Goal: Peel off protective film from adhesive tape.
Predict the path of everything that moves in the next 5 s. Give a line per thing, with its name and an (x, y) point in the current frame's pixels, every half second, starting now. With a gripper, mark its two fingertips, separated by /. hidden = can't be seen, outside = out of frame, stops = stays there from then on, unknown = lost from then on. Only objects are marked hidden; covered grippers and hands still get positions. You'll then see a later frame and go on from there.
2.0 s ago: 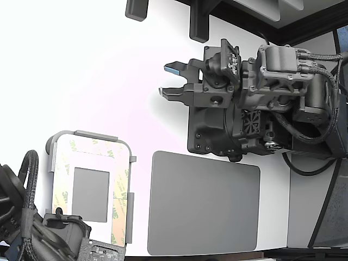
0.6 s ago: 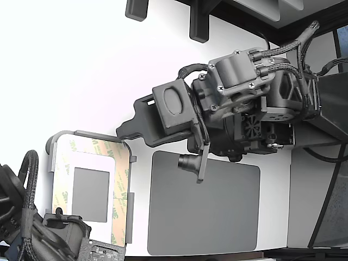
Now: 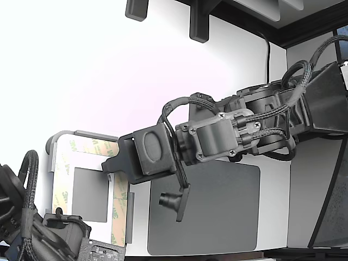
right gripper: (102, 166)/(108, 175) (101, 185)/(105, 190) (99, 204)/(102, 206) (96, 219)/(99, 219) (97, 226)/(100, 226) (96, 230)/(99, 230) (97, 232)/(100, 233) (96, 234)/(99, 235) (96, 236)/(98, 236) (98, 236)/(100, 236) (98, 235)/(101, 236)

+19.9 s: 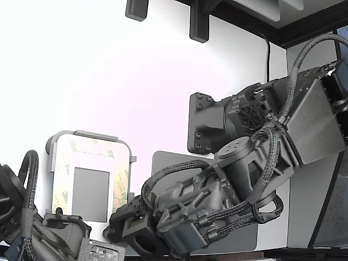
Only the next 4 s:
right gripper: (103, 234)/(106, 234) (102, 232)/(105, 233) (102, 231)/(104, 231) (108, 223)/(111, 222) (124, 203)/(126, 198) (140, 183)/(142, 174) (159, 144)/(164, 154) (183, 39)/(172, 67) (166, 65)/(160, 88)

